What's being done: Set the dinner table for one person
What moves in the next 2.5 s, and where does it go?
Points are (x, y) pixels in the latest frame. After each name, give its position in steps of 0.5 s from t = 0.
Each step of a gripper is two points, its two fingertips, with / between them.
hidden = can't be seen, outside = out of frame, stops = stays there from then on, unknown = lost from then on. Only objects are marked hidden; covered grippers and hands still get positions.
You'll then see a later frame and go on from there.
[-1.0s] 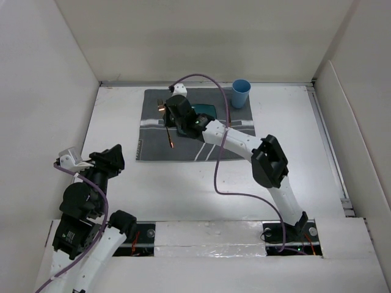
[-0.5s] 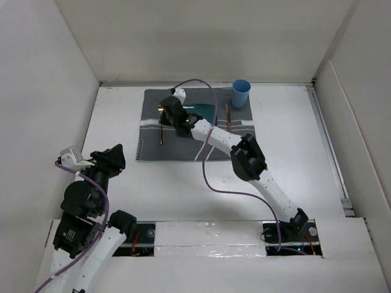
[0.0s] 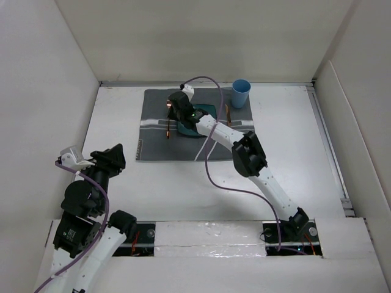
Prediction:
robot's right gripper: (170, 112)/(170, 112) (170, 119)/(170, 119) (168, 118)/(168, 118) (168, 121)/(170, 121) (161, 92)/(179, 93) (228, 135)/(246, 129)

